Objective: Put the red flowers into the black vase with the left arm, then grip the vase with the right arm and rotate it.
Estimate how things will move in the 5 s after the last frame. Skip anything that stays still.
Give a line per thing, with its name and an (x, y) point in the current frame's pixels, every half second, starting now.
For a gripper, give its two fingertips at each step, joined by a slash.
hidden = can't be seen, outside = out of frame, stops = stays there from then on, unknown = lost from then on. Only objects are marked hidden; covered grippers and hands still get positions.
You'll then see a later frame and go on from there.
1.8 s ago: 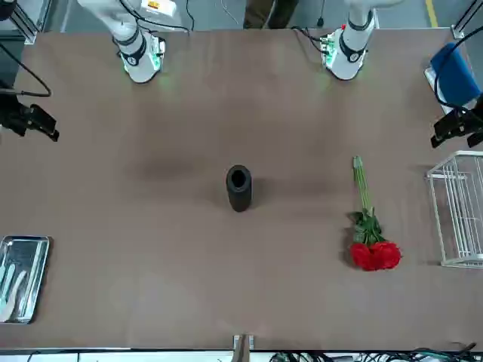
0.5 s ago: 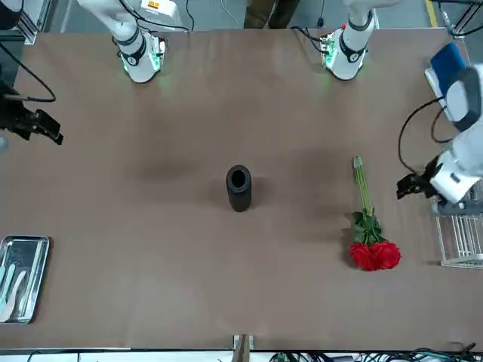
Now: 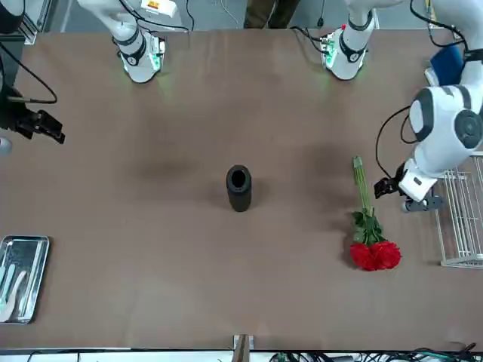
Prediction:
red rose bouquet: (372, 225) (372, 225) (372, 225) (372, 225) (373, 225) (376, 226) (384, 228) (396, 229) (412, 222) (417, 192) (404, 133)
right gripper: (377, 198)/(375, 186) (366, 193)/(364, 183) (360, 197)/(358, 187) (359, 201)/(361, 191) (359, 201)/(364, 195) (362, 202)/(366, 198) (368, 204)/(372, 199) (372, 203)/(377, 198) (372, 196)/(378, 190) (363, 180)/(369, 173) (339, 151)/(345, 144)

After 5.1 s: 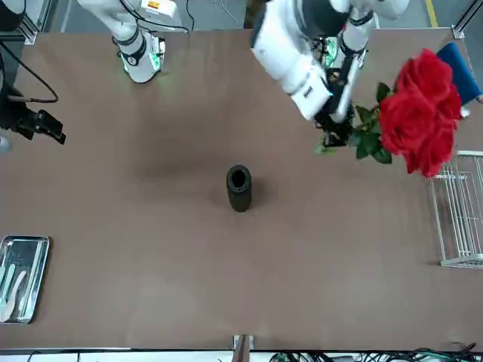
red rose bouquet: (402, 121) (352, 107) (322, 101) (291, 93) (264, 90) (253, 107) (247, 117) (245, 129) (245, 136) (244, 142) (244, 147)
left gripper: (63, 144)/(65, 137) (60, 146)/(62, 139) (57, 147)/(59, 140) (54, 147)/(56, 141) (43, 147)/(45, 140) (40, 147)/(42, 140) (34, 149)/(37, 143) (33, 149)/(35, 143) (34, 149)/(36, 142) stops
right gripper: (334, 145)/(340, 138) (305, 149)/(312, 142) (285, 147)/(293, 142) (263, 144)/(271, 140) (245, 139)/(254, 137) (238, 147)/(246, 145) (236, 153)/(243, 151) (235, 160)/(243, 158) (235, 165)/(243, 162) (235, 168)/(242, 166) (235, 171)/(242, 168)

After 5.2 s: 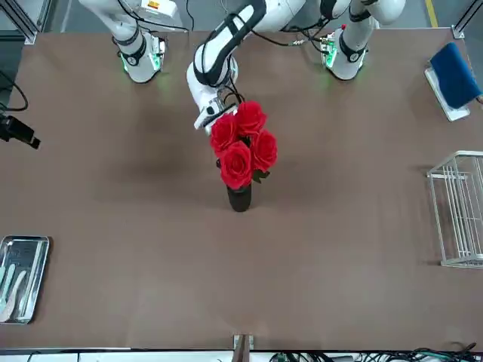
red rose bouquet: (243, 148) (241, 150) (241, 161) (245, 167) (241, 167) (241, 169) (249, 163) stops
left gripper: (37, 149)/(39, 142) (41, 151)/(44, 144) (51, 152)/(53, 145) (51, 153)/(54, 146) (52, 153)/(54, 146) (54, 153)/(56, 146) (59, 153)/(61, 146) (66, 153)/(68, 146) (85, 160)/(87, 151) (144, 175)/(144, 161) (186, 190)/(185, 176)
right gripper: (235, 171)/(242, 169) (233, 172)/(242, 169) (229, 173)/(245, 167) (228, 173)/(245, 167) (226, 171)/(243, 164) (223, 168)/(240, 161) (217, 161)/(234, 154) (208, 139)/(224, 132) (216, 120)/(233, 113) (257, 145)/(274, 133) (331, 167)/(344, 147)

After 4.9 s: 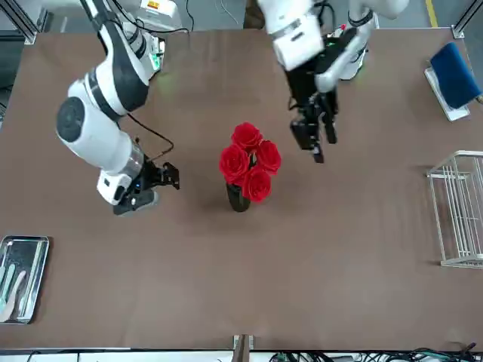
red rose bouquet: (249, 164) (249, 164) (250, 164) (251, 164) (251, 165) (249, 164) (245, 168) (240, 169) (239, 167) (241, 161) (235, 154)
black vase: (239, 189) (239, 189) (239, 189) (239, 189) (239, 189) (238, 189) (239, 189) (244, 188) (240, 187) (230, 191) (226, 193)
left gripper: (178, 189)/(177, 176) (217, 192)/(217, 177) (236, 192)/(235, 173) (241, 195)/(241, 173) (241, 196)/(241, 174) (240, 195)/(239, 175) (239, 195)/(239, 176) (242, 195)/(239, 176) (242, 194)/(235, 177) (238, 193)/(223, 185) (234, 195)/(215, 191)
right gripper: (320, 162)/(333, 143) (375, 189)/(389, 165) (391, 186)/(401, 164) (401, 175)/(398, 157) (380, 161)/(377, 144) (385, 160)/(383, 143) (408, 161)/(407, 145) (412, 157)/(412, 142) (423, 152)/(422, 139) (425, 146)/(424, 136) (426, 146)/(425, 136)

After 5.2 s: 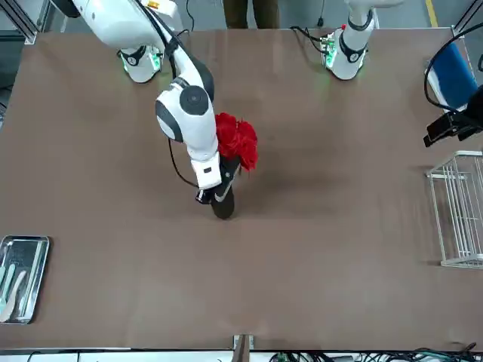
red rose bouquet: (233, 151) (234, 149) (234, 150) (234, 151) (233, 153) (233, 153) (233, 154) (233, 156) (233, 157) stops
left gripper: (233, 196)/(212, 194) (234, 198)/(212, 195) (234, 200)/(212, 197) (233, 201)/(212, 198) (233, 202)/(209, 201) (234, 203)/(207, 209) (234, 204)/(205, 216) (233, 204)/(203, 218) (233, 205)/(200, 220) stops

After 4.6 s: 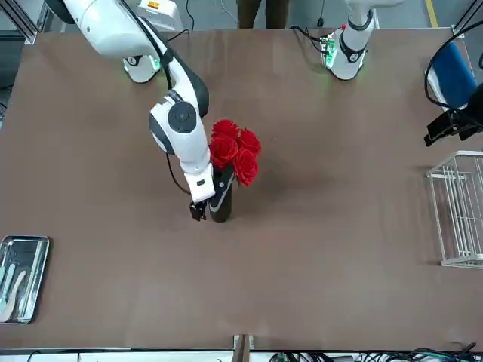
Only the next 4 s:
red rose bouquet: (232, 158) (230, 161) (228, 164) (225, 168) stops
left gripper: (232, 205)/(199, 220) (229, 204)/(197, 220) (220, 202)/(191, 220) (200, 202)/(173, 222) (161, 192)/(140, 213) (109, 178)/(106, 169) (87, 169)/(89, 155) (73, 162)/(75, 151) (59, 154)/(61, 146)

